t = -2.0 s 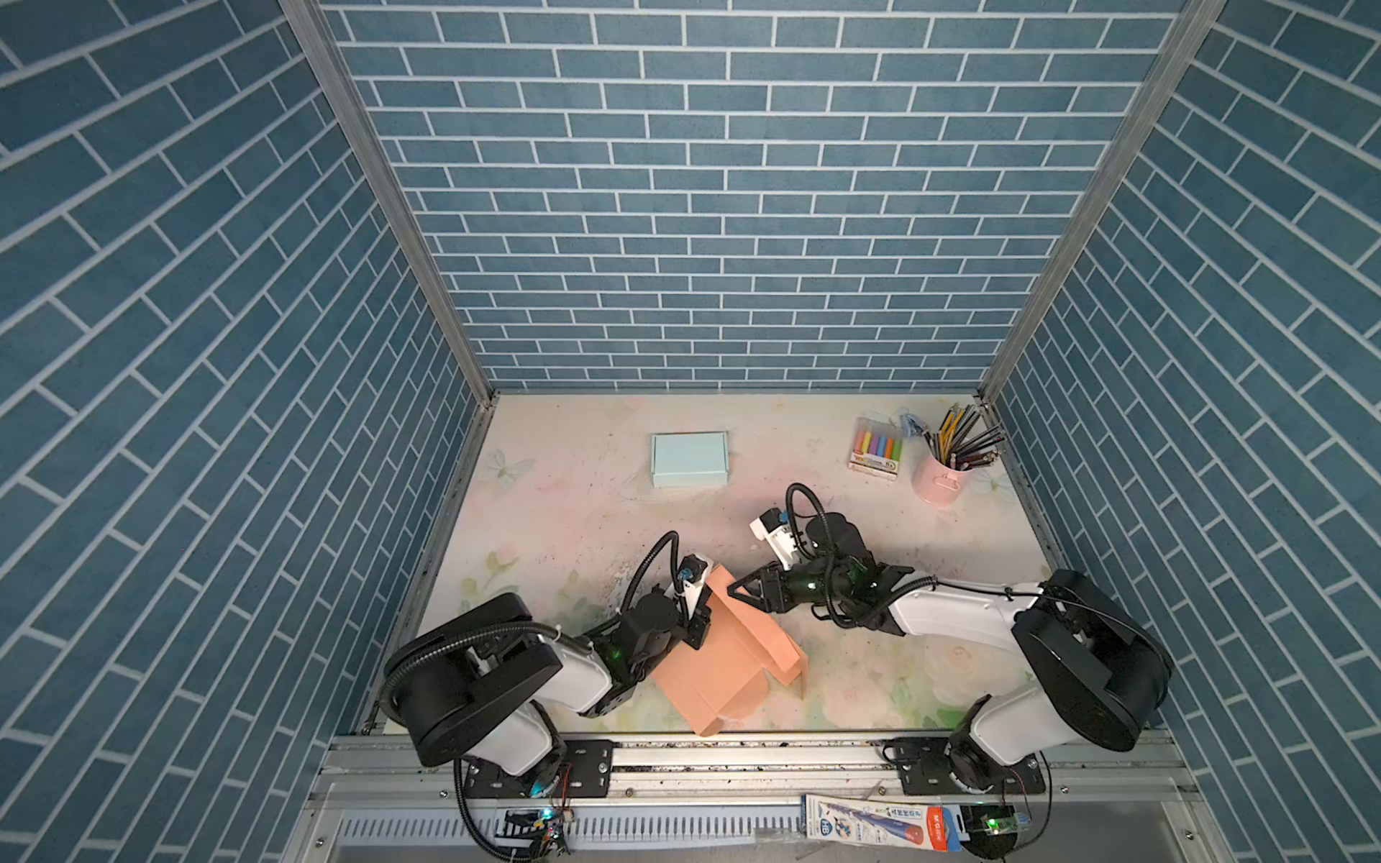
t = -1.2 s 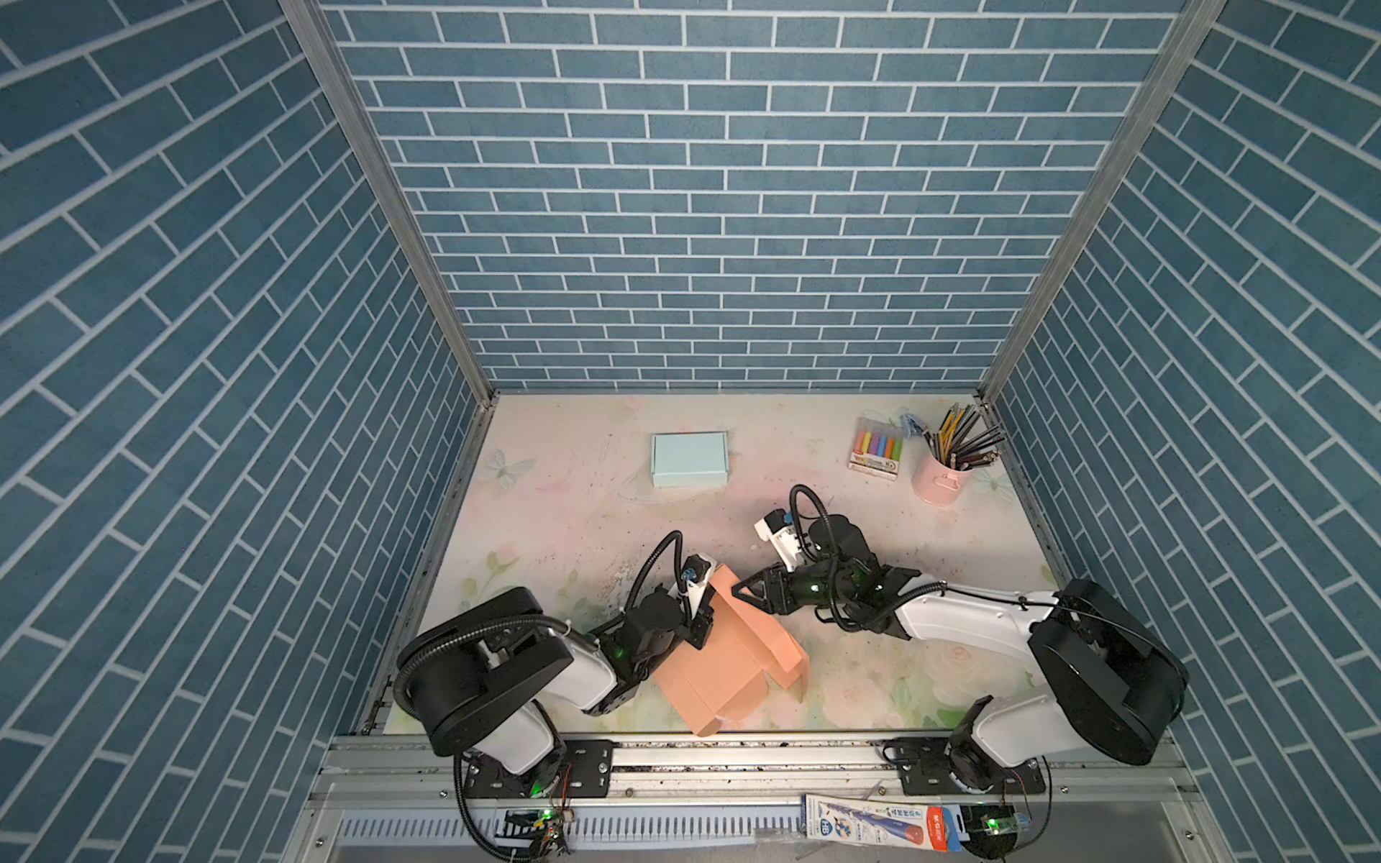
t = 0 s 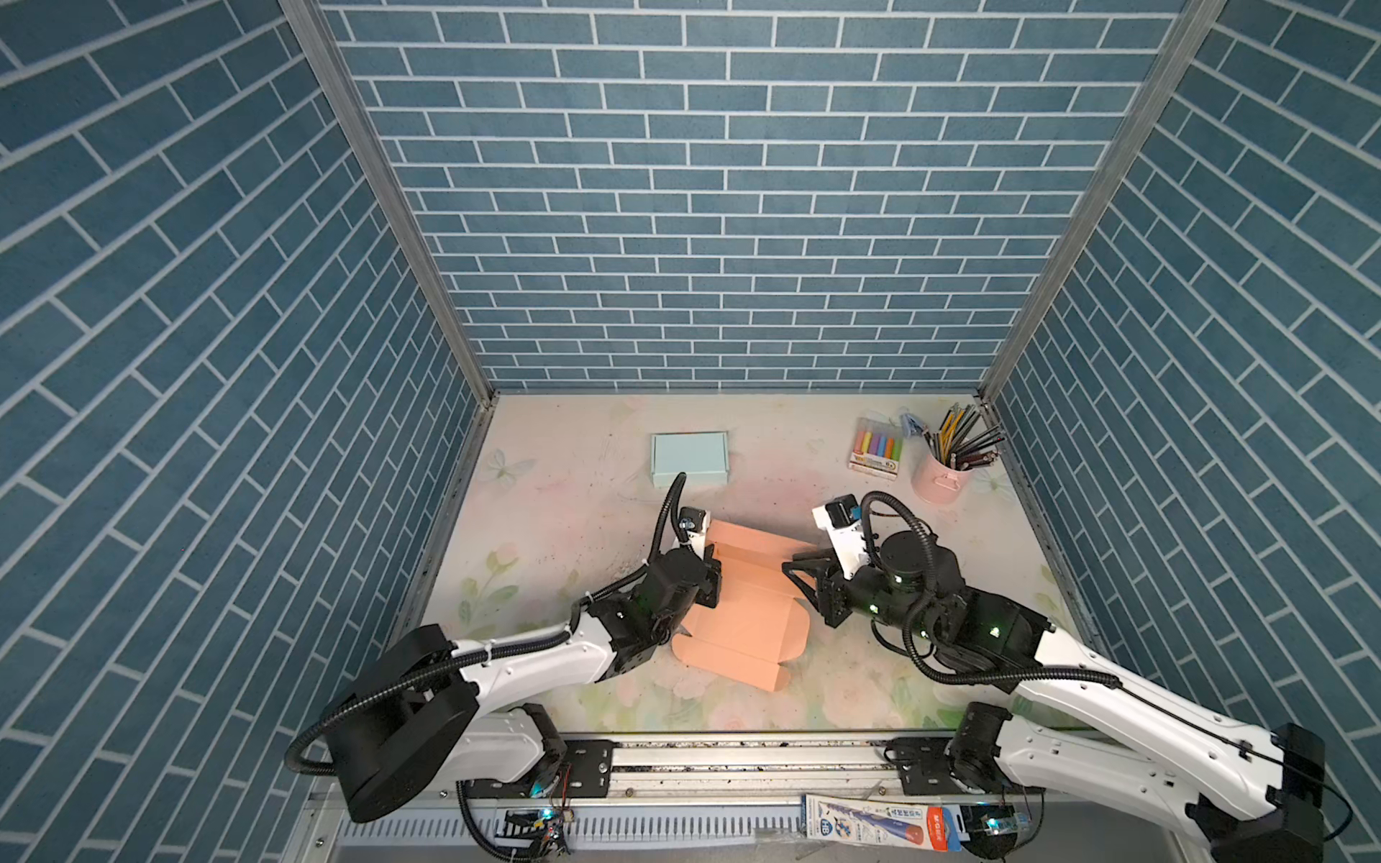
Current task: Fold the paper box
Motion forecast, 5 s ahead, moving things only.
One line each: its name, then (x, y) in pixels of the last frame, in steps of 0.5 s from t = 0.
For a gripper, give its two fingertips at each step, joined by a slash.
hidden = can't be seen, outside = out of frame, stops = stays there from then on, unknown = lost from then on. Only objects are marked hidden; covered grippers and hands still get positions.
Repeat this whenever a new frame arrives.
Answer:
salmon paper box: (747, 602) (742, 595) (736, 591) (730, 589) (727, 593) (724, 592) (722, 591) (709, 582) stops
robot's left gripper: (709, 546)/(712, 547) (695, 544)/(698, 545) (690, 541)/(694, 542) (679, 539)/(682, 539) (677, 543)/(680, 544) (672, 543)/(675, 543) (672, 544)/(675, 544) (666, 541)/(670, 541) (652, 529)/(655, 529) (661, 528)/(663, 528) (662, 536)/(664, 536)
robot's right gripper: (784, 565)/(793, 559) (792, 565)/(799, 562) (779, 564)/(785, 562) (803, 558)/(808, 556) (789, 538)/(793, 536) (802, 533)/(805, 532) (782, 544)/(786, 543) (768, 546)/(772, 544) (789, 561)/(791, 558) (773, 549)/(774, 547) (763, 549)/(765, 546)

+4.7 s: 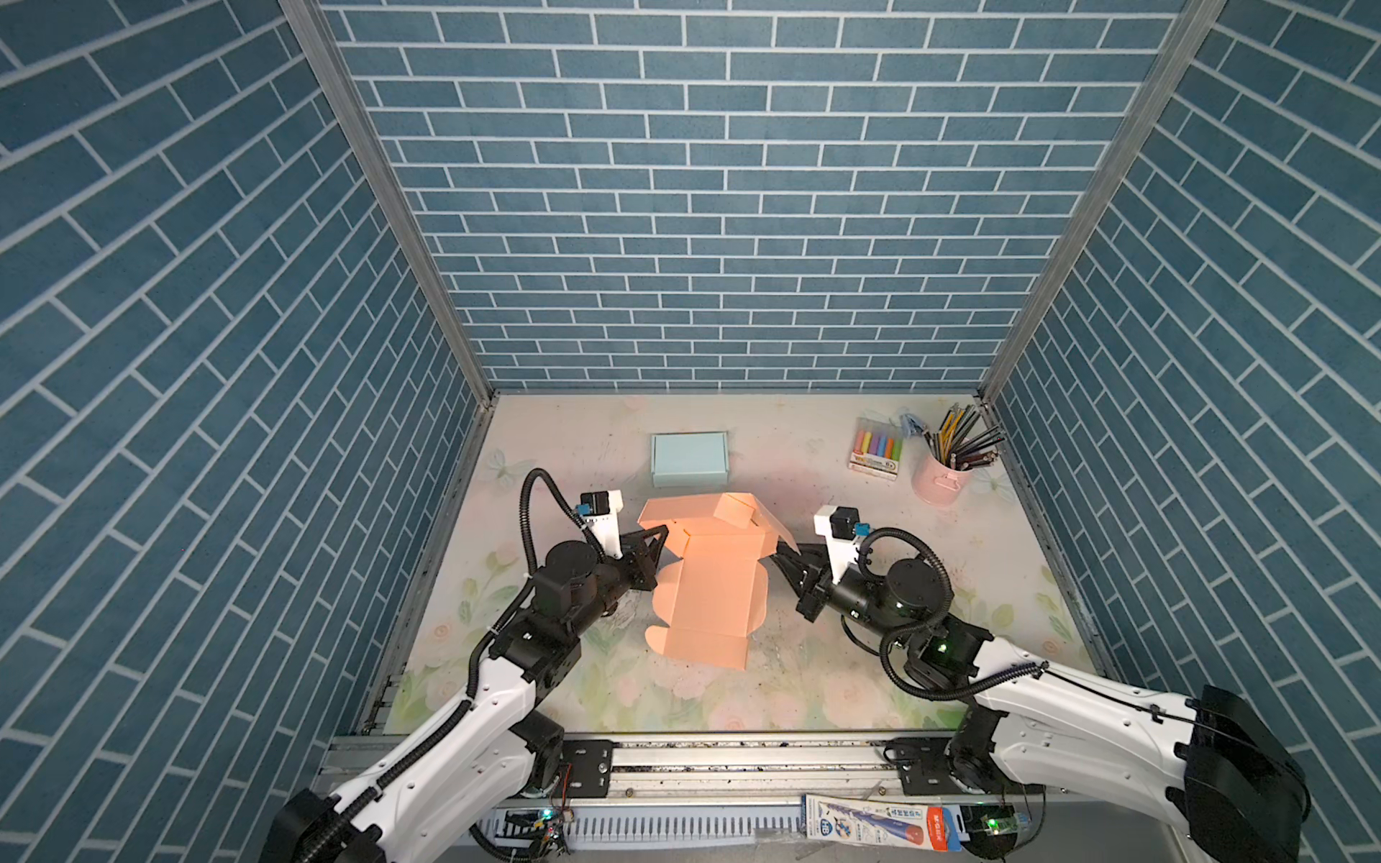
salmon paper box: (710, 574) (706, 576) (706, 580) (702, 586) (705, 599) (705, 602) (704, 602) (702, 600) stops
robot's left gripper: (663, 528)/(666, 528) (661, 536)/(664, 536) (657, 539)/(660, 539) (654, 540)/(657, 540) (664, 553)/(666, 553) stops
robot's right gripper: (768, 547)/(770, 545) (760, 549)/(762, 547) (755, 552)/(759, 548) (795, 571)/(807, 555) (781, 566)/(794, 549) (765, 569)/(773, 553) (750, 571)/(757, 560) (739, 560)/(750, 549) (719, 550)/(735, 537) (713, 535)/(728, 524) (731, 528)/(736, 525)

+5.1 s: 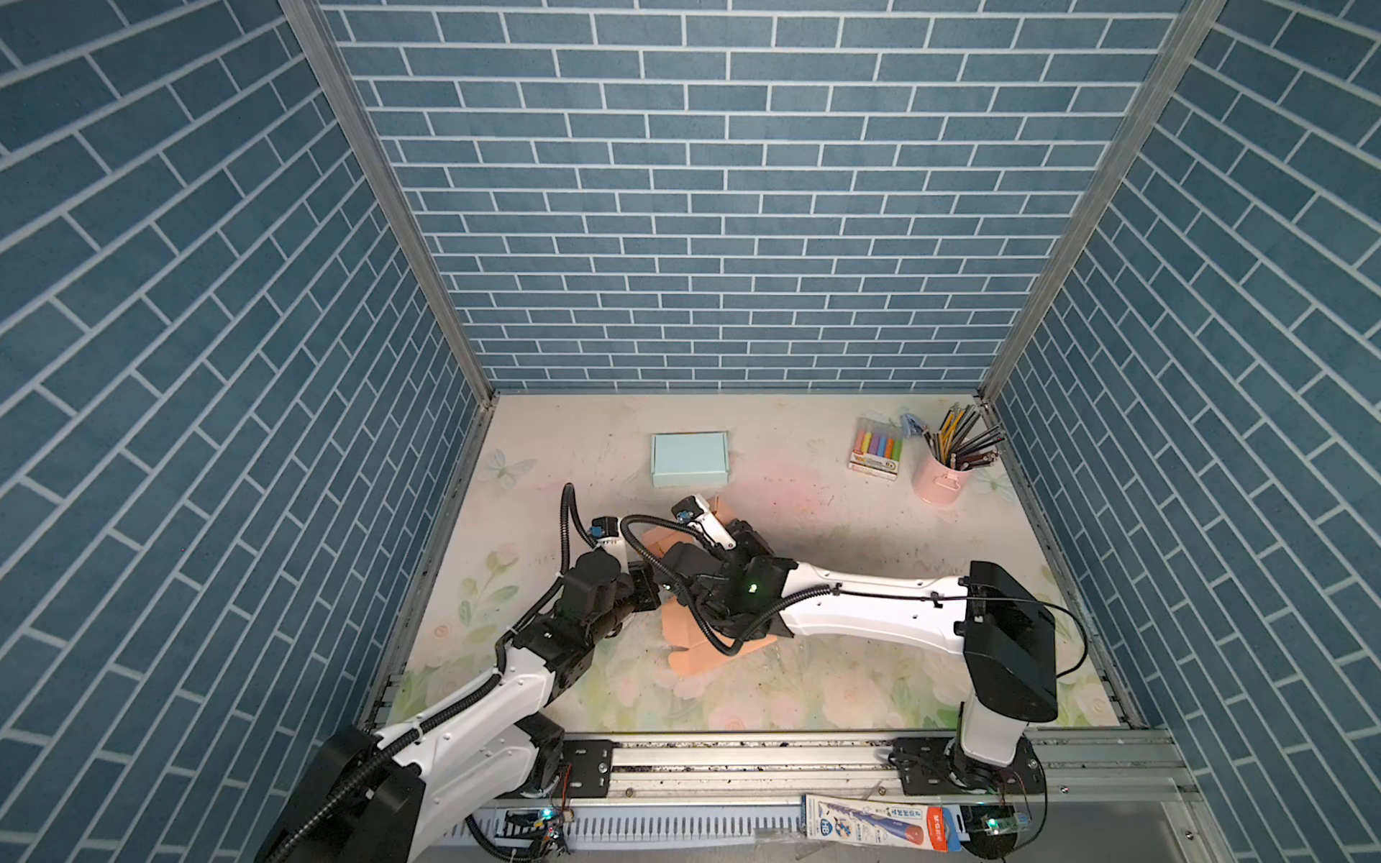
salmon paper box: (708, 591) (708, 589) (702, 597) (702, 616) (703, 636) (692, 642) (683, 645) (682, 645) (684, 644) (690, 639) (704, 626)
robot's left gripper: (660, 563)/(663, 562) (660, 558)/(663, 557) (661, 555)/(664, 555) (667, 565)/(670, 565) (670, 583)/(676, 585) stops
robot's right gripper: (733, 525)/(735, 523) (732, 523)/(738, 519) (718, 547)/(743, 531) (732, 522)/(760, 505) (705, 572)/(728, 555) (703, 593)/(725, 578) (703, 611)/(723, 596) (704, 614)/(725, 599) (709, 610)/(731, 596) (721, 602)/(742, 591) (737, 586)/(754, 582)

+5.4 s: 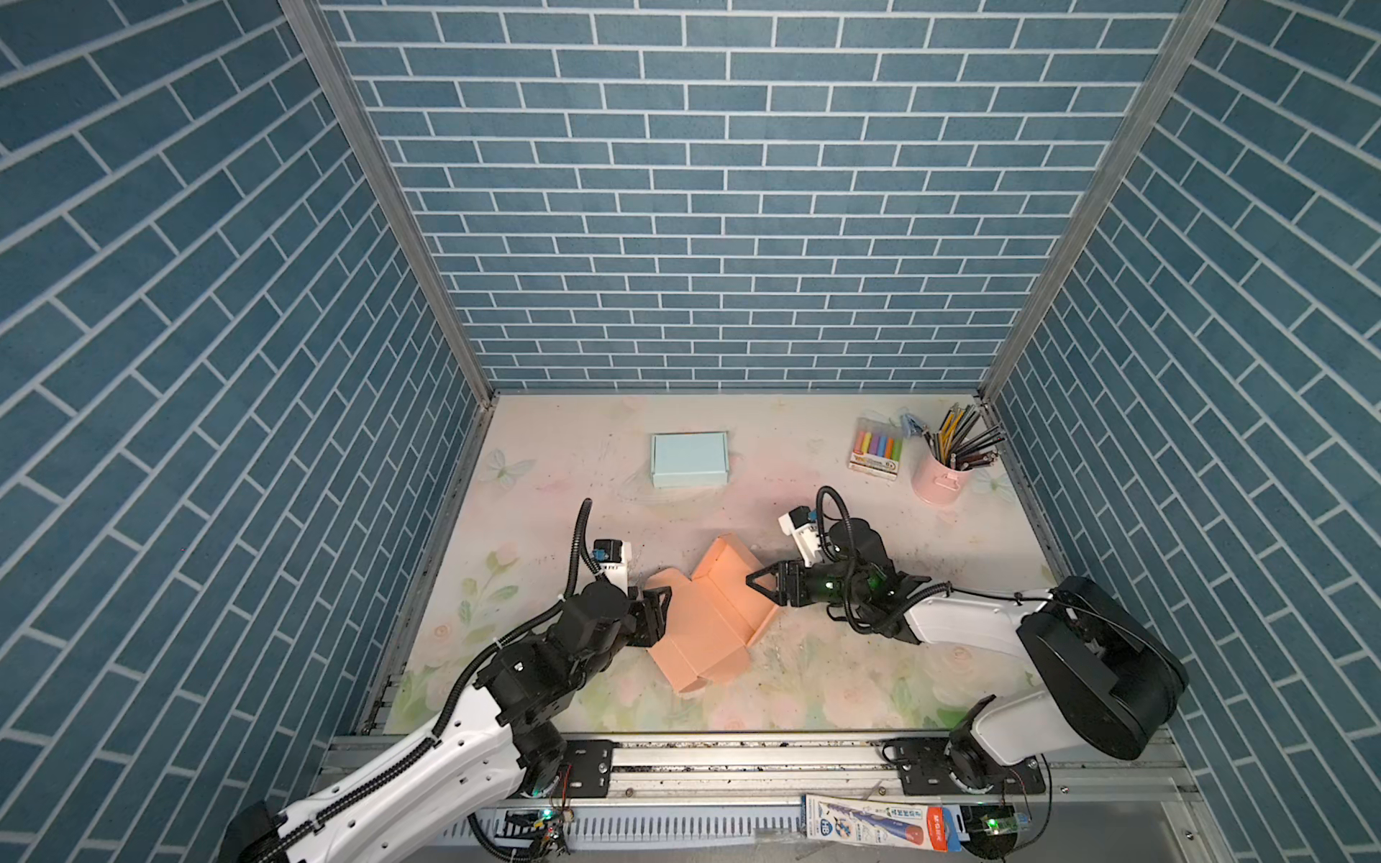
robot's left gripper: (639, 590)/(670, 591) (625, 602)/(656, 595) (652, 628)/(672, 620) (663, 619)/(672, 614) (666, 618)/(668, 617) (671, 603)/(672, 602) (692, 575)/(694, 575) (704, 580)/(706, 581) stops
robot's right gripper: (747, 580)/(762, 578) (757, 580)/(771, 579) (761, 584)/(774, 583) (763, 583)/(777, 582) (767, 585)/(784, 583) (794, 592)/(817, 585) (784, 555)/(805, 535) (763, 565)/(775, 527) (749, 562)/(756, 529) (750, 560)/(753, 546) (749, 560)/(750, 553)

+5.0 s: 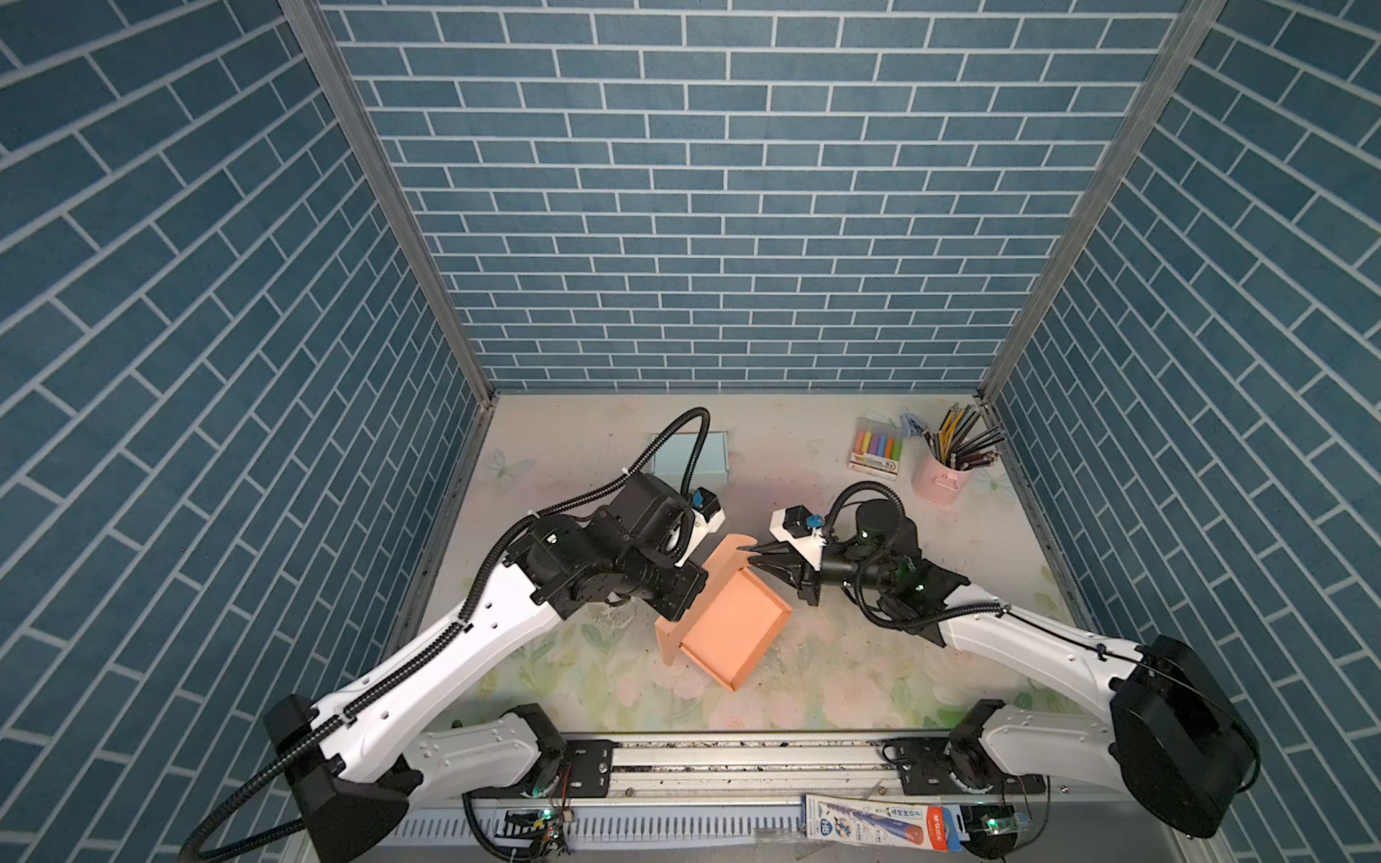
salmon paper box: (725, 613) (719, 608) (726, 589) (728, 574) (730, 565) stops
robot's left gripper: (701, 587)/(703, 588) (688, 573)/(702, 582) (650, 564)/(689, 583) (653, 567)/(692, 576) (650, 558)/(685, 562) (659, 534)/(691, 542) (672, 517)/(702, 528) (682, 525)/(698, 531) (689, 531)/(694, 533) (693, 542)/(695, 543) (695, 545)/(697, 545)
robot's right gripper: (749, 560)/(750, 553) (750, 556)/(750, 554) (768, 557)/(768, 556) (782, 552)/(783, 552) stops

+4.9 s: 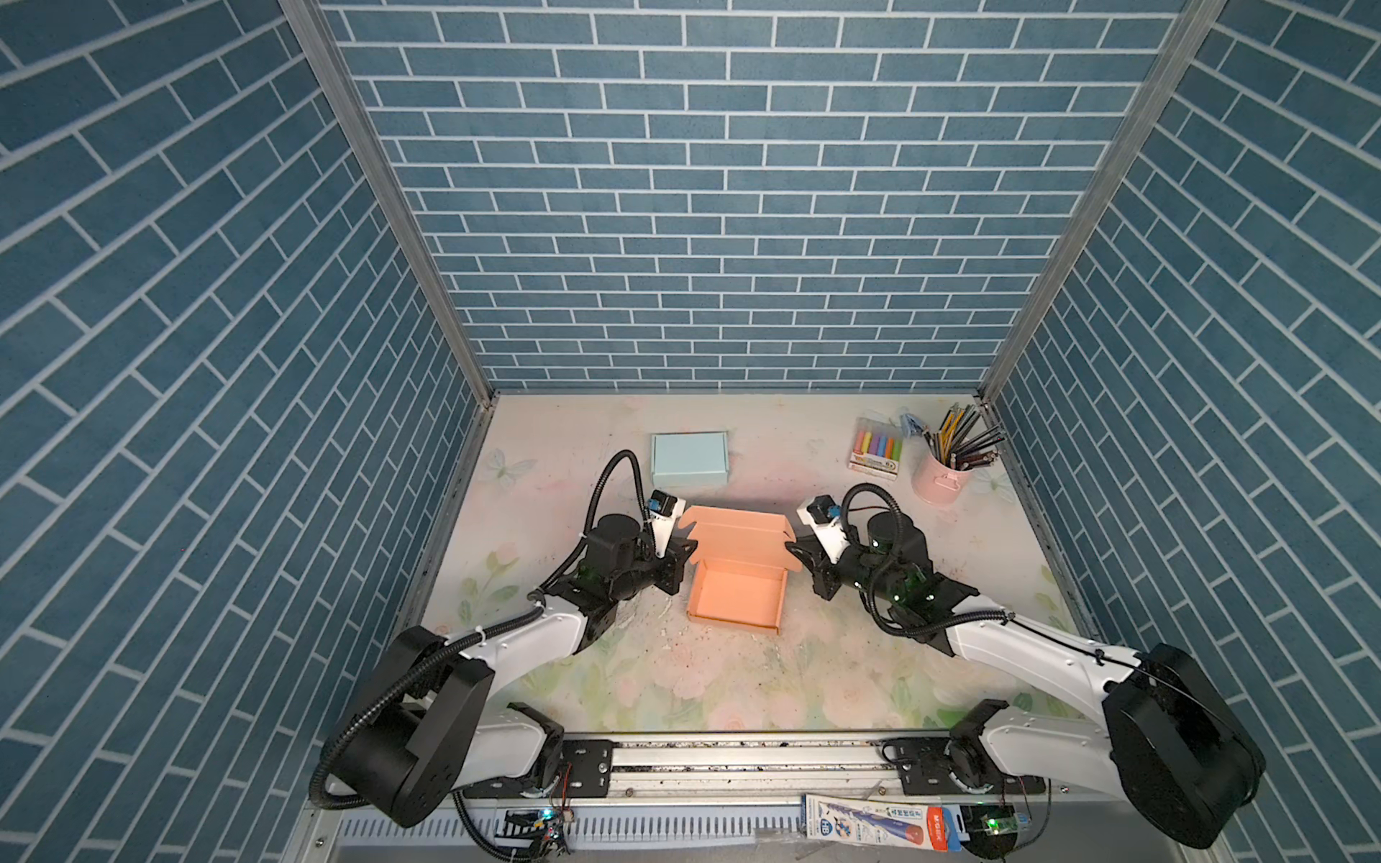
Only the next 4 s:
salmon paper box: (736, 567) (741, 566) (744, 565) (723, 546) (716, 550) (712, 559) (712, 576) (719, 593) (726, 599)
robot's left gripper: (695, 544)/(697, 545) (696, 548)/(697, 548) (695, 548)/(696, 548) (681, 533)/(682, 533) (675, 537)/(677, 537) (673, 545)/(675, 546) (673, 563)/(675, 564) (676, 580)/(679, 581) (681, 587)/(686, 589)
robot's right gripper: (787, 544)/(789, 543) (793, 541)/(796, 537) (793, 540)/(794, 539) (764, 525)/(767, 522) (752, 530)/(758, 527) (749, 544)/(754, 540) (750, 569)/(756, 564) (757, 584)/(762, 580) (768, 596)/(773, 591)

